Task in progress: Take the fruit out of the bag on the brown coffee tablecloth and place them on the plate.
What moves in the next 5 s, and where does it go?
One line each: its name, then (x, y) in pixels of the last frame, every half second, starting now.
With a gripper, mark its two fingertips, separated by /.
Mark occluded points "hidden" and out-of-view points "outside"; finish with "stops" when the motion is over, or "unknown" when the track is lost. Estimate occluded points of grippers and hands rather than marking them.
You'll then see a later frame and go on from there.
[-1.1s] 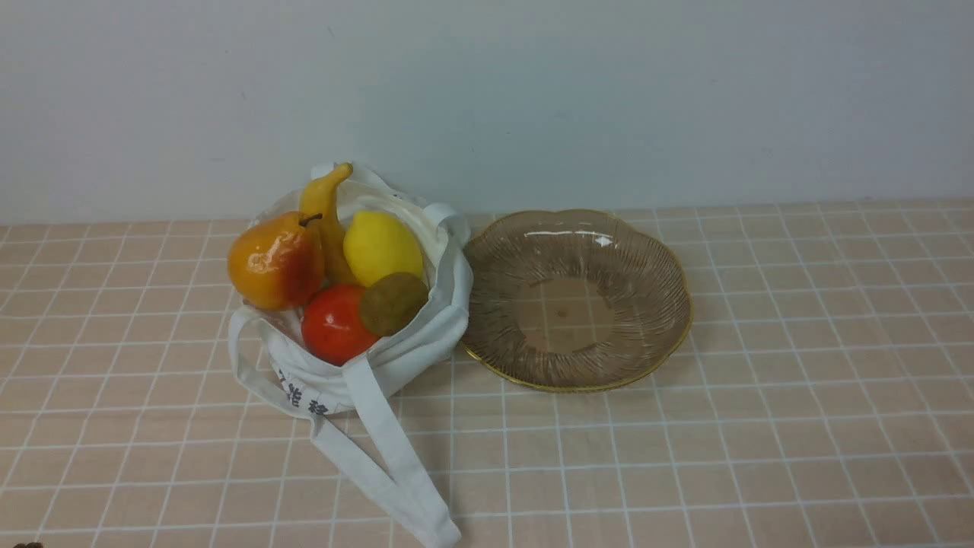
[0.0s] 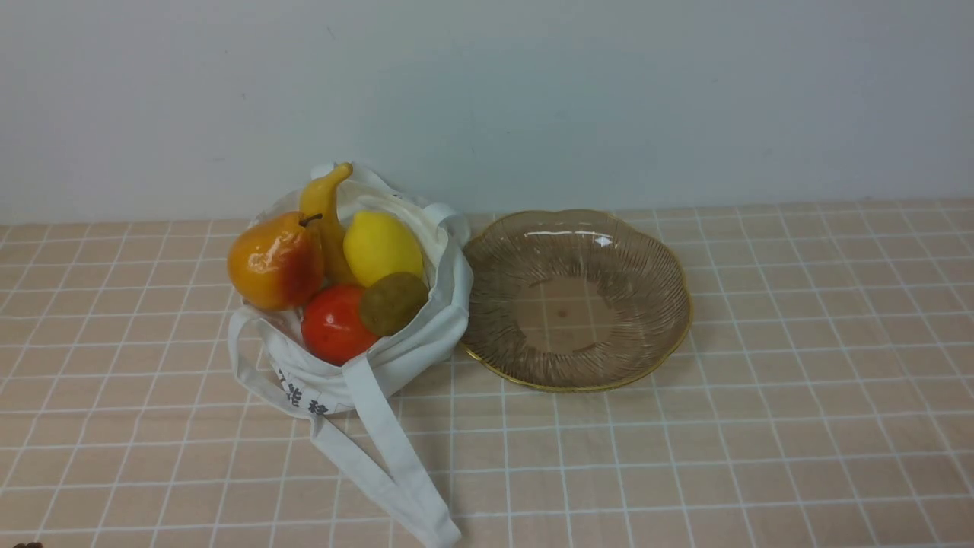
orange and red pear: (277, 262) (277, 262) (277, 262) (277, 262) (277, 262) (277, 262) (276, 264) (271, 277) (230, 176) (571, 250) (583, 253)
robot's left gripper: outside outside outside (101, 494)/(101, 494) (154, 420)/(155, 420) (223, 226)/(270, 227) (263, 204)/(328, 234) (274, 231)/(318, 255) (213, 106)/(270, 135) (580, 194)/(631, 214) (589, 239)/(653, 258)

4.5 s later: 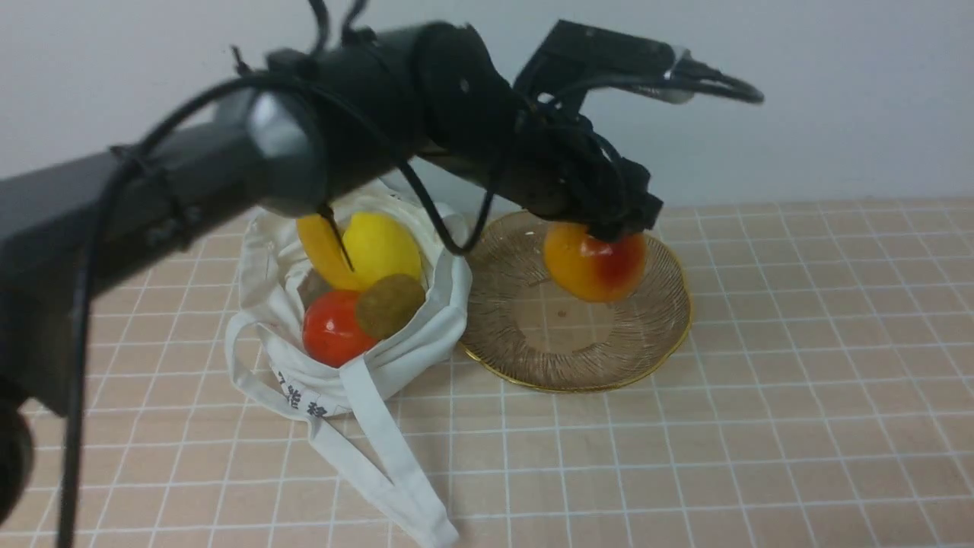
orange and red pear: (595, 256) (582, 253) (574, 248) (569, 245) (565, 242) stops
robot's left gripper: (590, 196)/(641, 216) (588, 239)/(655, 258) (578, 211)/(601, 217) (239, 200)/(239, 200) (178, 474)/(178, 474) outside outside outside stops

